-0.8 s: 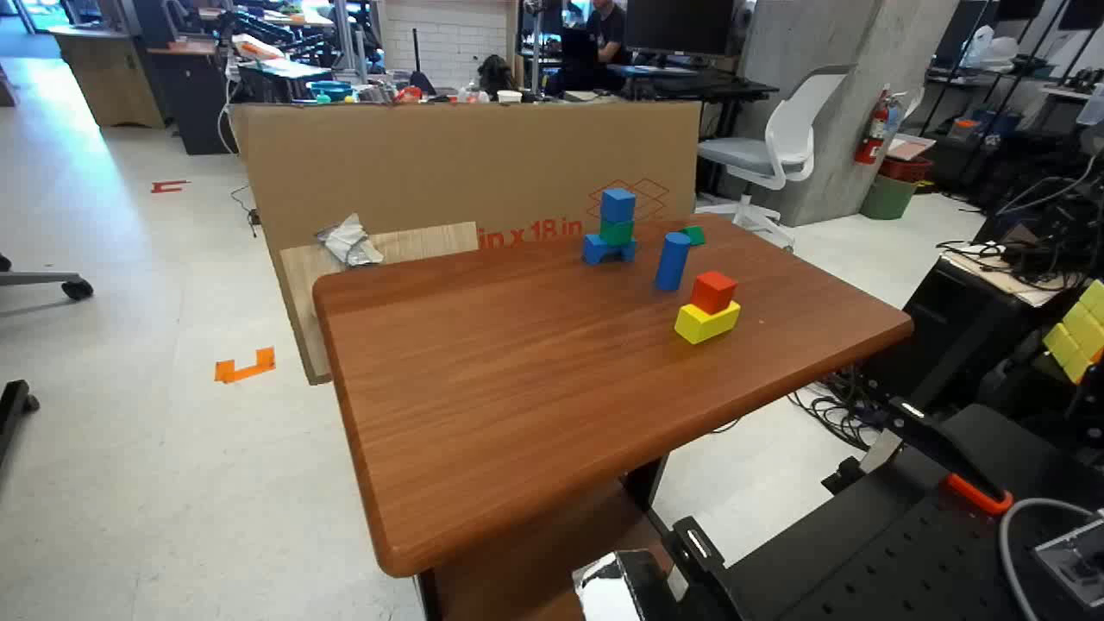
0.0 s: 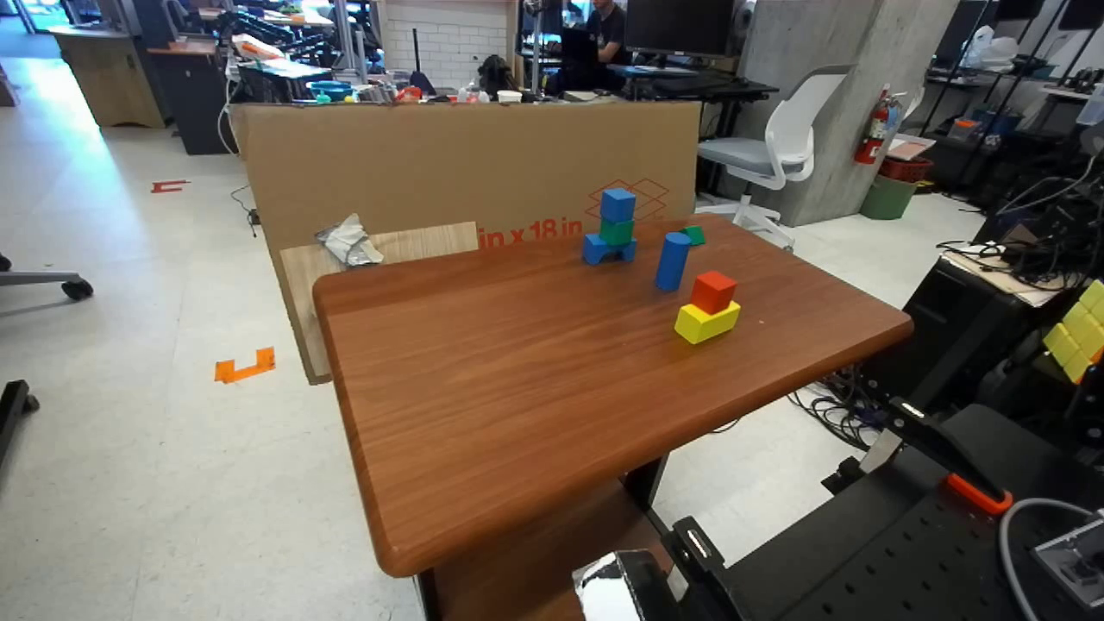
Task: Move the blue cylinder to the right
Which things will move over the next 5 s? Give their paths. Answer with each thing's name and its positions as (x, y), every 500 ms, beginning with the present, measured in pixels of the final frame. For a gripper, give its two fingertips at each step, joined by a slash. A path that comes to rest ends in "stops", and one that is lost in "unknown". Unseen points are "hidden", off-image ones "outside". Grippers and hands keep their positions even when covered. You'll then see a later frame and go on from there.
gripper: (1089, 17)/(1030, 6) (1042, 14)/(977, 0) (888, 5)/outside (821, 71)/(758, 64) (784, 131)/(724, 130) (742, 166)/(687, 173) (718, 192)/(665, 202) (714, 214)/(663, 228) (711, 234)/(659, 250) (696, 253)/(669, 261) (691, 252)/(672, 257)

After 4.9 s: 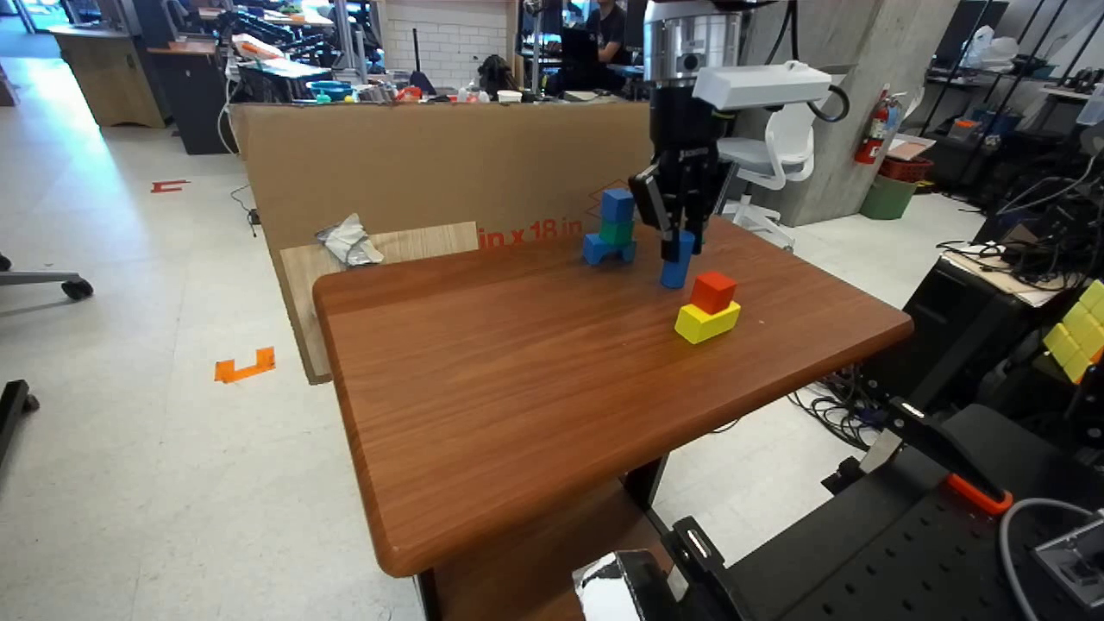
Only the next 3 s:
blue cylinder: (678, 259) (700, 213) (728, 194) (738, 209) (733, 222) (731, 227) (728, 232)
gripper: (692, 254)/(673, 260) (708, 200)/(687, 203) (747, 190)/(726, 190) (756, 212)/(734, 212) (744, 230)/(723, 230) (745, 236)/(718, 236) (749, 186)/(691, 187)

